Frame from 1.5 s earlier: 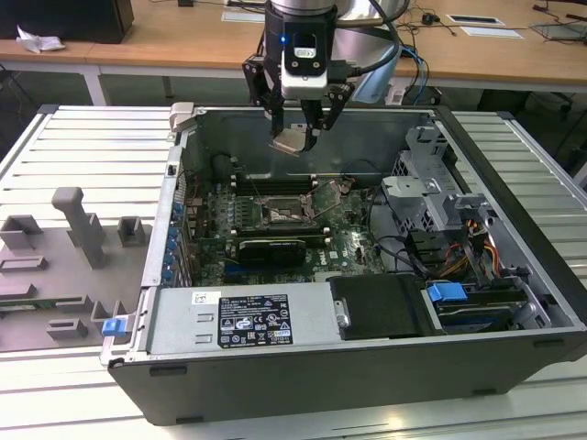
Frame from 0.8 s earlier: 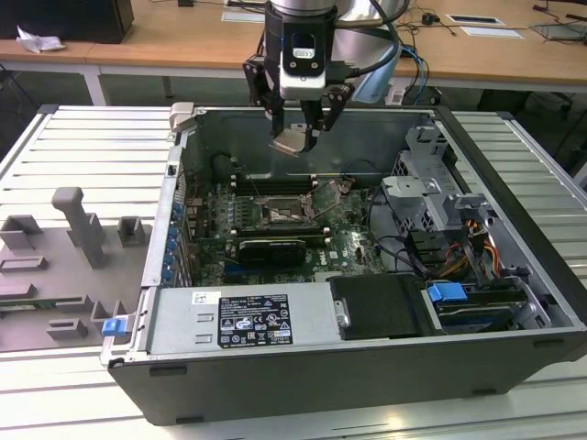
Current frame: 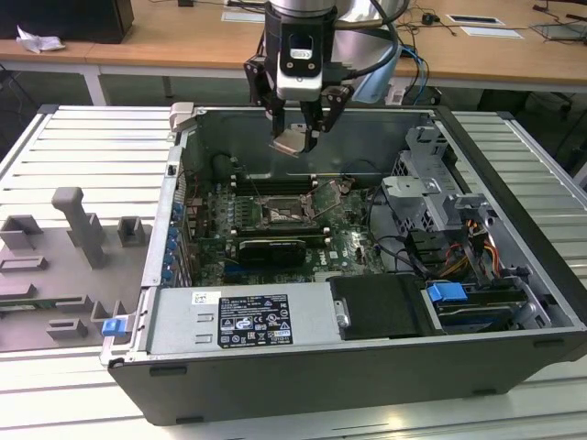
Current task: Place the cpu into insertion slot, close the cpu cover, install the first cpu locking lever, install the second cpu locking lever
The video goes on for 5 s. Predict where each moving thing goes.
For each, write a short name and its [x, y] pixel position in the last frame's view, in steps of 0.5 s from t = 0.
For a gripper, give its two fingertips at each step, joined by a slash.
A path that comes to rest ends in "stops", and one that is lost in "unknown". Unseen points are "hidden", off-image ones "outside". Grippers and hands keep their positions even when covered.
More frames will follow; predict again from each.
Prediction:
gripper: [308, 154]/[280, 142] [308, 155]/[281, 143] [308, 156]/[283, 143] [308, 158]/[284, 143] [308, 159]/[286, 143] [308, 160]/[287, 144] [307, 161]/[288, 144] [307, 163]/[289, 146] stops

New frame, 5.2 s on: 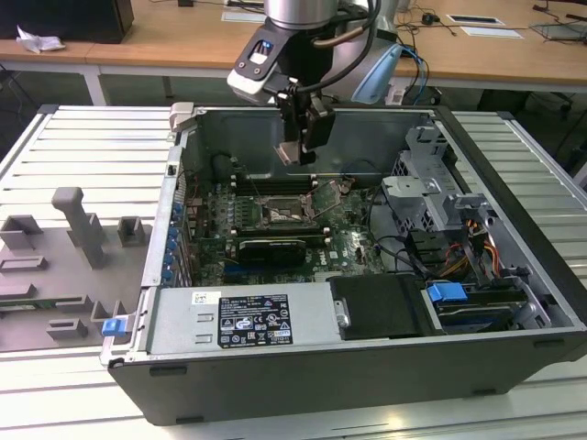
square silver CPU: [293, 151] [293, 153] [293, 155] [293, 157] [293, 159] [293, 160] [292, 162] stops
gripper: [305, 168]/[292, 149] [305, 170]/[293, 151] [305, 171]/[292, 153] [305, 173]/[292, 154] [304, 175]/[292, 156] [304, 176]/[292, 157] [304, 178]/[292, 159] stops

